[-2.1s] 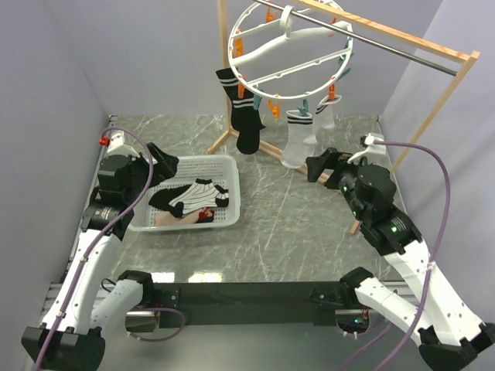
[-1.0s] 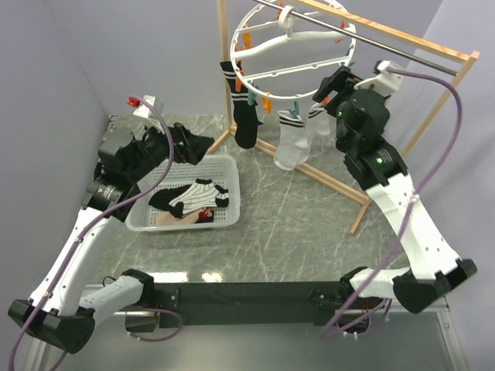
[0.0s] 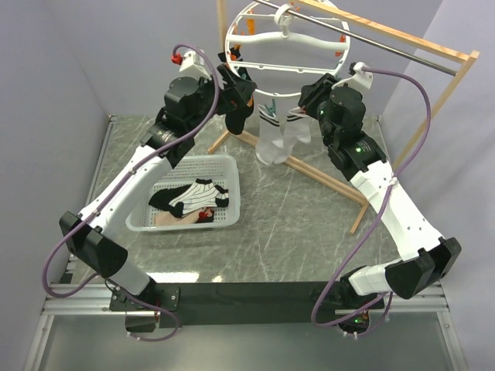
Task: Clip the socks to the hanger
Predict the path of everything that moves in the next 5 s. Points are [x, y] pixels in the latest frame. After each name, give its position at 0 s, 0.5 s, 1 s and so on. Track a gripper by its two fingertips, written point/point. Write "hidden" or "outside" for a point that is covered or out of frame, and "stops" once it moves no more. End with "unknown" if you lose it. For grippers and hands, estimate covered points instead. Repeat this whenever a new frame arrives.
robot's left gripper: [232, 92]/[254, 84] [243, 91]/[259, 79] [243, 86]/[251, 78] [221, 68]/[234, 58] [249, 96]/[269, 89] [260, 94]/[281, 87] [255, 102]/[272, 90] [259, 101]/[270, 85] [269, 102]/[276, 87] [274, 99]/[277, 91] [260, 92]/[262, 87]
robot's right gripper: [304, 87]/[314, 93] [295, 91]/[309, 98] [321, 87]/[344, 95] [315, 99]/[341, 100] [316, 81]/[334, 86] [313, 81]/[317, 83] [297, 85]/[298, 85] [291, 87]/[291, 87] [291, 85]/[291, 85] [306, 81]/[306, 81] [326, 85]/[326, 85]

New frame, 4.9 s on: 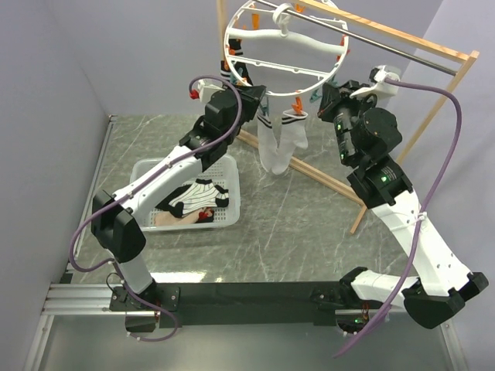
robot's left gripper: [261, 93]/[264, 87] [242, 82]/[244, 77] [233, 71]/[235, 66] [234, 72]/[236, 67] [233, 70]/[235, 65] [233, 71]/[235, 66] [231, 71]/[233, 65] [231, 70]/[233, 65] stops
robot's right gripper: [326, 83]/[326, 83] [308, 106]/[317, 105] [281, 121]/[291, 114] [272, 129]/[294, 113] [278, 128]/[296, 108] [270, 121]/[286, 102] [276, 128]/[294, 108] [268, 138]/[282, 119] [261, 130]/[274, 112] [263, 120]/[278, 99] [268, 114]/[285, 94]

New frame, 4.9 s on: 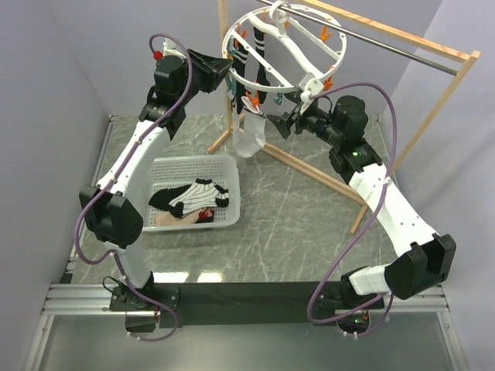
robot's left gripper: [230, 67]/[232, 61] [230, 68]/[232, 63] [229, 68]/[231, 62] [228, 68]/[230, 62] [226, 67]/[228, 62] [226, 67]/[228, 62] [225, 69]/[229, 58] [213, 63]/[225, 48] [184, 103]/[205, 101] [189, 167]/[211, 161] [197, 189]/[216, 185]
robot's right gripper: [267, 114]/[284, 95] [267, 108]/[284, 88] [266, 96]/[283, 80] [265, 92]/[281, 78] [263, 91]/[274, 79] [265, 88]/[271, 83] [264, 83]/[269, 80] [267, 87]/[272, 86] [272, 90]/[277, 89] [276, 92]/[281, 92] [274, 93]/[279, 93]

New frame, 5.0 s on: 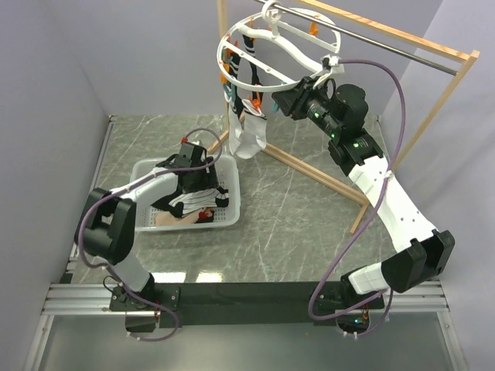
black and white pinstriped ankle sock: [202, 196] [202, 196] [202, 198] [202, 200] [202, 201] [202, 201] [204, 197] [213, 171] [240, 152] [253, 135] [254, 132]
robot's left gripper: [197, 189]/[216, 185] [206, 182]/[220, 179] [209, 187]/[223, 185] [209, 186]/[222, 184] [213, 190]/[224, 188] [217, 192]/[220, 192] [216, 187]/[216, 187] [214, 155]/[214, 155] [239, 134]/[239, 134] [246, 115]/[246, 115] [249, 110]/[249, 110]

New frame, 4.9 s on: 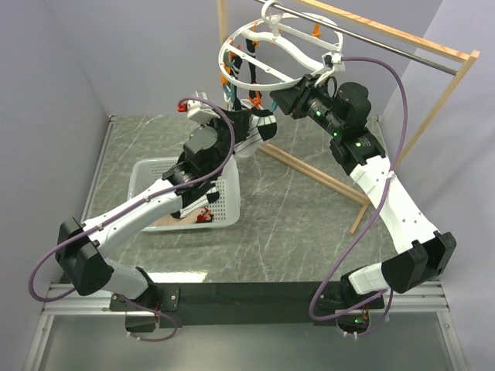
black and white pinstriped ankle sock: [254, 131] [255, 134] [253, 133] [254, 133] [255, 132] [255, 130] [257, 128] [257, 127] [257, 127] [260, 131] [285, 121]
robot's left gripper: [249, 110]/[249, 110] [251, 108]/[251, 108] [246, 113]/[246, 113] [248, 112]/[248, 112] [249, 111]/[249, 111] [249, 108]/[249, 108] [252, 106]/[252, 106] [253, 104]/[253, 104] [254, 104]/[254, 104] [254, 110]/[254, 110] [235, 120]/[252, 113]
robot's right gripper: [272, 92]/[277, 92] [272, 92]/[277, 92] [273, 92]/[277, 92] [273, 92]/[277, 92] [272, 92]/[277, 92] [272, 92]/[277, 92] [272, 91]/[276, 91] [273, 93]/[277, 93] [268, 99]/[281, 98] [281, 103]/[297, 103] [297, 106]/[321, 98]

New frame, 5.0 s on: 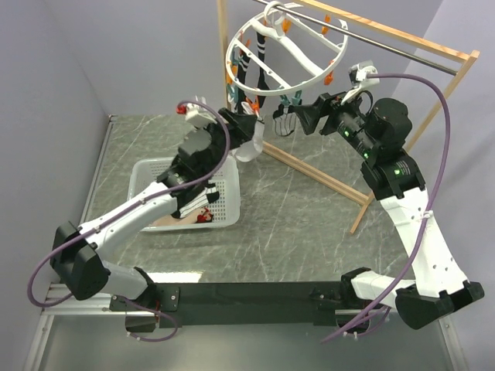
black and white pinstriped ankle sock: [285, 121] [286, 129] [289, 125] [291, 123] [288, 122] [286, 125] [277, 127] [273, 126] [272, 125] stops
robot's left gripper: [237, 122]/[254, 115] [248, 95]/[264, 100] [252, 93]/[267, 84] [249, 93]/[258, 77] [254, 98]/[259, 81] [256, 86]/[256, 82] [246, 81]/[247, 77] [242, 78]/[242, 74] stops
robot's right gripper: [296, 106]/[319, 98] [297, 101]/[320, 91] [299, 93]/[319, 84] [296, 93]/[314, 84] [295, 93]/[310, 86] [292, 99]/[308, 90] [299, 107]/[314, 94] [294, 109]/[307, 95] [287, 104]/[300, 91] [283, 99]/[296, 86] [282, 93]/[294, 81]

